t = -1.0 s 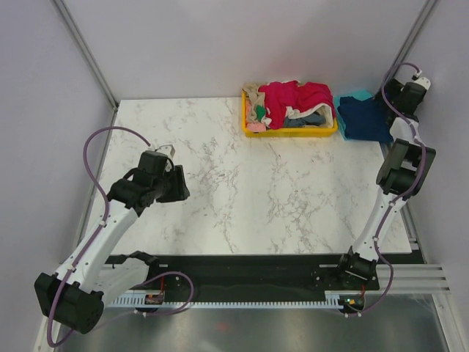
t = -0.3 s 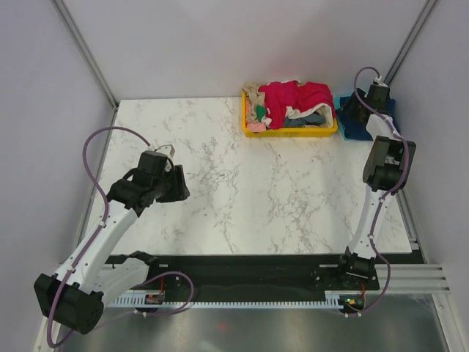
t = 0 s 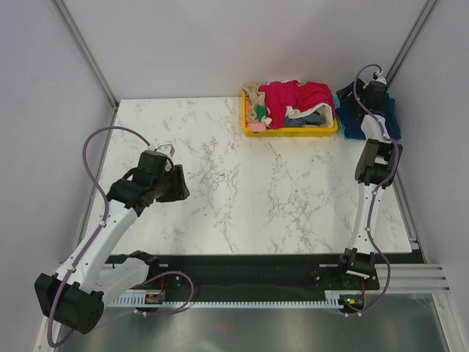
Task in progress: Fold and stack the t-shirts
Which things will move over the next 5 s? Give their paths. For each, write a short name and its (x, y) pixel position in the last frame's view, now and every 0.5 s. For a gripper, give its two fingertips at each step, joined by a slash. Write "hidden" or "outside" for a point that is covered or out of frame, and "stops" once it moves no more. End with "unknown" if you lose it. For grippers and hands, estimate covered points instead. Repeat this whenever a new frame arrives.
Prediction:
yellow bin of clothes: (289, 111) (289, 111) (289, 111) (247, 116) (239, 118) stops
folded navy t-shirt: (369, 118) (369, 118) (369, 118) (369, 118) (369, 118) (369, 118) (369, 118) (359, 119) (349, 119) stops
folded teal t-shirt: (355, 114) (355, 114) (355, 114) (354, 114) (353, 114) (353, 114) (353, 114) (346, 114) (337, 114) stops
robot's right gripper: (337, 93)/(346, 101) (339, 81)/(352, 89) (323, 101)/(331, 107) (282, 107)/(294, 113) (312, 103)/(333, 105) (325, 117)/(347, 116) (337, 123)/(352, 121) (338, 122)/(338, 122) (306, 123)/(323, 121) (317, 92)/(333, 99) (265, 121)/(281, 123)

